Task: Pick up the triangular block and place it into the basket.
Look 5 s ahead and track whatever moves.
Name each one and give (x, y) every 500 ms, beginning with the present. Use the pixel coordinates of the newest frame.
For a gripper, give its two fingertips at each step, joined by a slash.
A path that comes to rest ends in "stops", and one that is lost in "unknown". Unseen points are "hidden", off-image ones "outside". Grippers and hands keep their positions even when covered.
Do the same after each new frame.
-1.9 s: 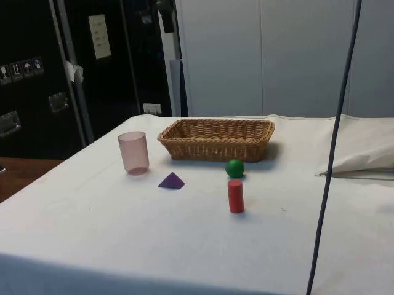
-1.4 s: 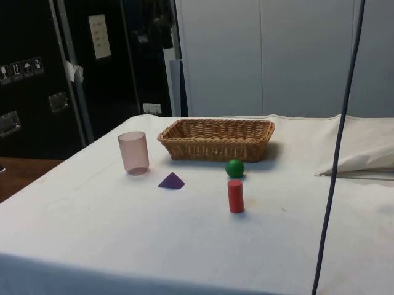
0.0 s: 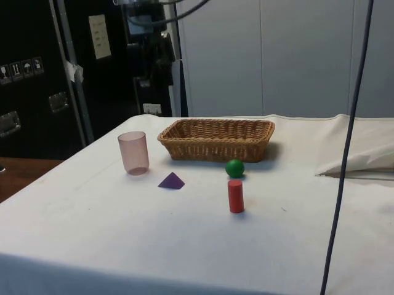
purple triangular block: (172, 182) (172, 182) (172, 182) (172, 182) (172, 182) (172, 182) (172, 182) (172, 182) (172, 182) (172, 181) (169, 170)
black robot gripper: (148, 98)/(167, 85) (155, 122)/(171, 108) (159, 141)/(174, 125) (162, 157)/(177, 140) (165, 166)/(180, 148) (165, 171)/(180, 153) (162, 177)/(178, 159) (164, 181)/(177, 165) (166, 182)/(176, 171) (169, 184)/(175, 176) (167, 173)/(172, 168)

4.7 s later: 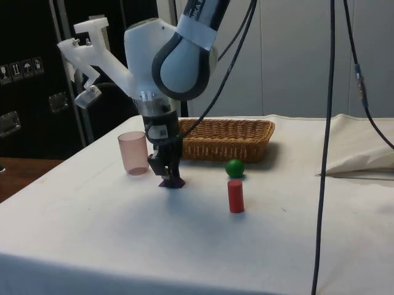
purple triangular block: (172, 181) (167, 163) (165, 145) (169, 128) (179, 119) (197, 114) (210, 115) (216, 123) (218, 130) (218, 136) (217, 141)
black robot gripper: (170, 184)/(175, 179) (165, 166)/(169, 160) (163, 148)/(168, 142) (166, 130)/(171, 125) (177, 121)/(182, 116) (195, 117)/(199, 112) (208, 117)/(212, 113) (214, 125)/(218, 120) (216, 133)/(221, 128) (215, 136)/(223, 129) (212, 137)/(225, 125)

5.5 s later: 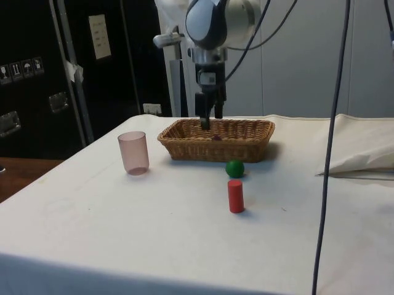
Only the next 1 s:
black robot gripper: (206, 130)/(219, 119) (200, 114)/(214, 104) (194, 102)/(207, 92)

